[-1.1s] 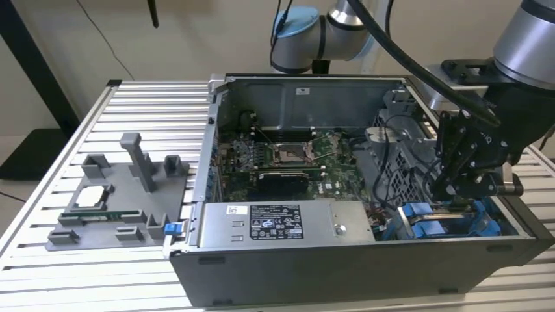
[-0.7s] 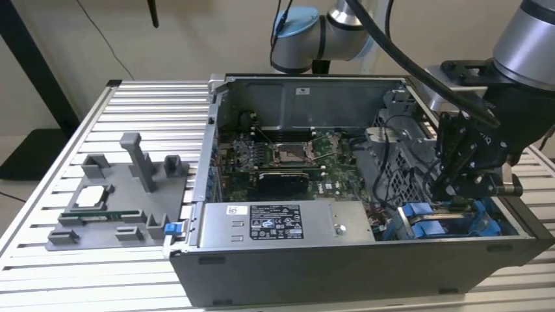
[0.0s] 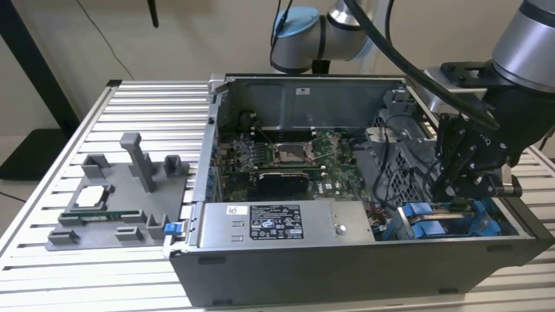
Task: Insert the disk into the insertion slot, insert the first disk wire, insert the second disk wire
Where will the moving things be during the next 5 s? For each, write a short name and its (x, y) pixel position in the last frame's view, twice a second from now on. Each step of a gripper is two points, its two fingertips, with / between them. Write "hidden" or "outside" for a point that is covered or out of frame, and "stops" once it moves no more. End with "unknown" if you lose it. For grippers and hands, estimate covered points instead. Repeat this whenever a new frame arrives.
gripper: (441, 195)/(441, 195) (441, 196)/(441, 196) (443, 197)/(443, 197) (446, 197)/(446, 197) (449, 195)/(449, 195) (450, 196)/(450, 196) (451, 197)/(451, 197) (451, 198)/(451, 198) (450, 199)/(450, 199) (449, 200)/(449, 200) (439, 173)/(467, 224)

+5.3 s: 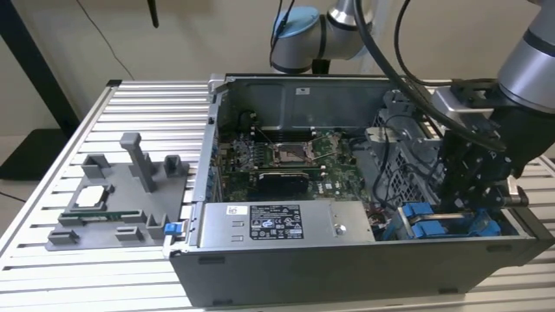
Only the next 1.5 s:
gripper: (439, 173)/(467, 224) (445, 165)/(474, 216) (450, 157)/(481, 209) (454, 150)/(487, 201)

